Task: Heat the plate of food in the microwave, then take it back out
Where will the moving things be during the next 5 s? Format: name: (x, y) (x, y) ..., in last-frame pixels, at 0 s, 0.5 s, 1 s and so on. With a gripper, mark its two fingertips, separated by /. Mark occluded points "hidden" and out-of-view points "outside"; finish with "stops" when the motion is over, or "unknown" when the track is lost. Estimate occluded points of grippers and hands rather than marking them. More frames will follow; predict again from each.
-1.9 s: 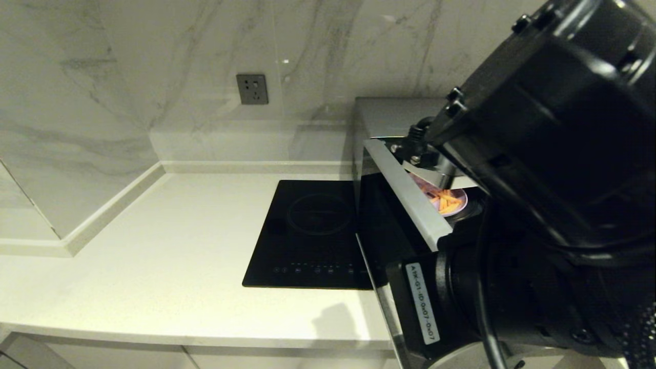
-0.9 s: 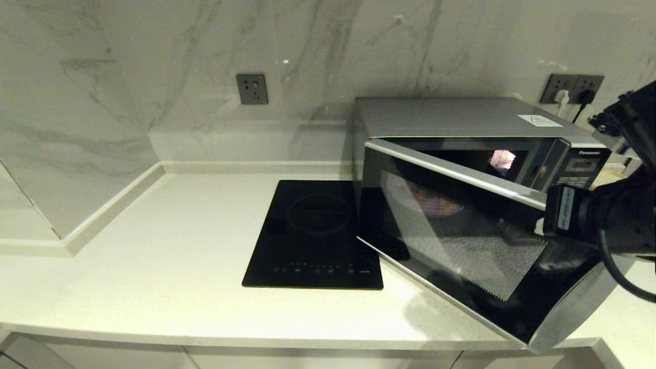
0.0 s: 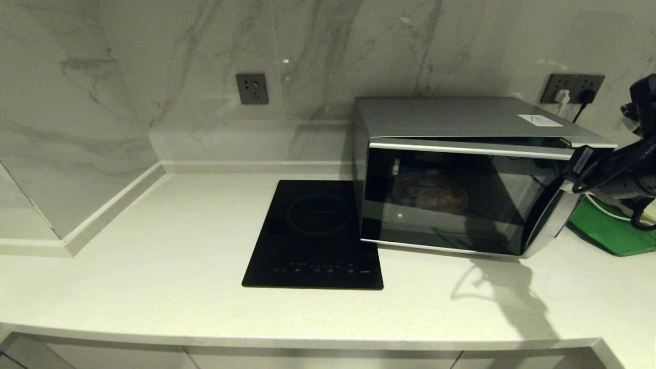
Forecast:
robot's right gripper: (560, 182)/(561, 183) (543, 165)/(544, 166) (534, 155)/(535, 156) (533, 155)/(534, 156) (528, 150)/(529, 151) (544, 158)/(545, 159) (642, 187)/(642, 189) (613, 263)/(613, 264) (597, 256)/(598, 257) (582, 238)/(582, 239) (562, 236)/(562, 236)

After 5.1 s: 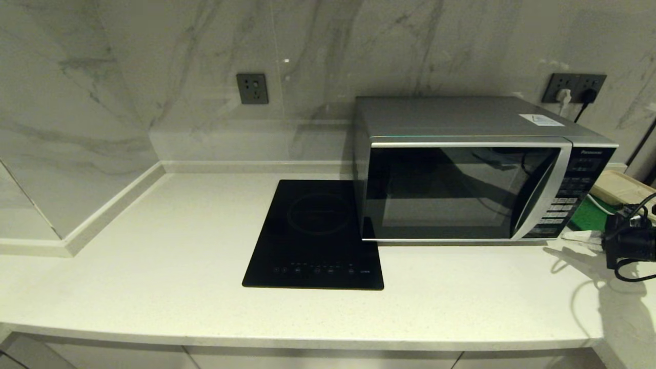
robot's right gripper: (559, 233)/(559, 234) (550, 235)/(551, 236) (546, 235)/(546, 236) (547, 232)/(548, 232) (543, 228)/(543, 228) (539, 226)/(540, 227) (559, 249)/(559, 250) (606, 261)/(606, 261) (635, 199)/(635, 200) (638, 91)/(637, 92) outside

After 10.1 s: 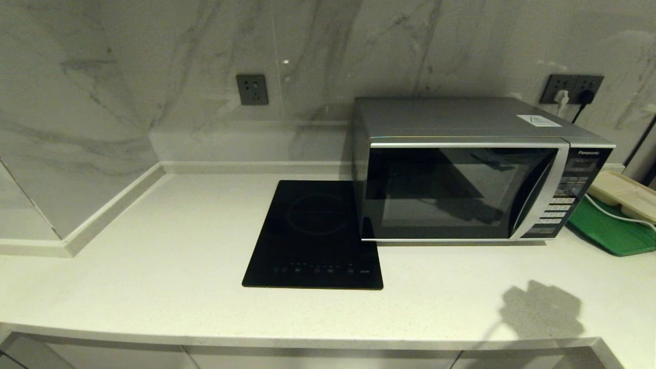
robot's right gripper: outside (617, 180)/(650, 193) (560, 190)/(616, 206) (527, 193)/(581, 206) (523, 191)/(573, 205) (527, 190)/(575, 205) (536, 191)/(584, 207) (540, 193)/(590, 210) (546, 196)/(598, 217) (553, 202)/(608, 223) (541, 204)/(595, 226)

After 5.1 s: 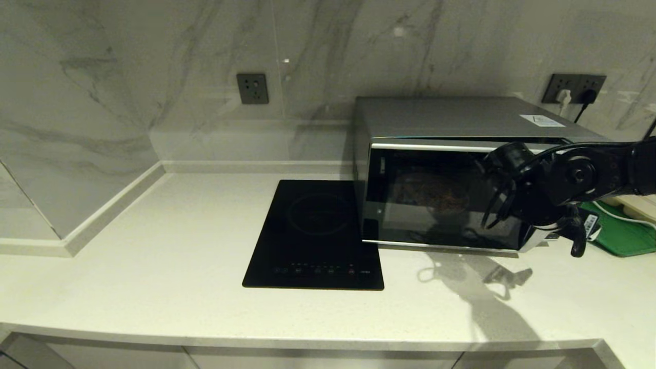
robot's right gripper: (526, 206)/(580, 227) (504, 192)/(538, 206) (553, 129)/(554, 130) (532, 125)/(533, 125) (533, 131)/(534, 132) (531, 137)/(532, 138) (529, 139)/(530, 140) (540, 140)/(541, 141) (559, 136)/(560, 137) (539, 139)/(540, 140) (542, 149)/(543, 149)

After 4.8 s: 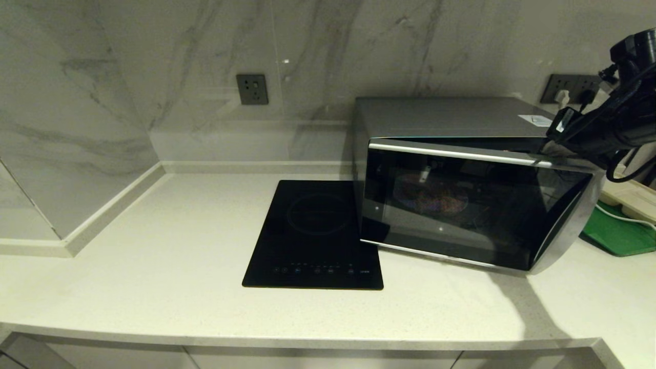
microwave door: (470, 206) (470, 212) (466, 234) (456, 253) (432, 270) (405, 274) (390, 272) (379, 269) stops
robot's right gripper: (540, 147)/(541, 148) (551, 157)/(552, 157) (561, 173)/(562, 174) (550, 214)/(551, 214) (527, 265)/(527, 265) (512, 274)/(513, 274) (468, 196)/(469, 197) (470, 189)/(470, 189) (464, 197)/(474, 208) (453, 193)/(473, 217) (444, 195)/(468, 223)

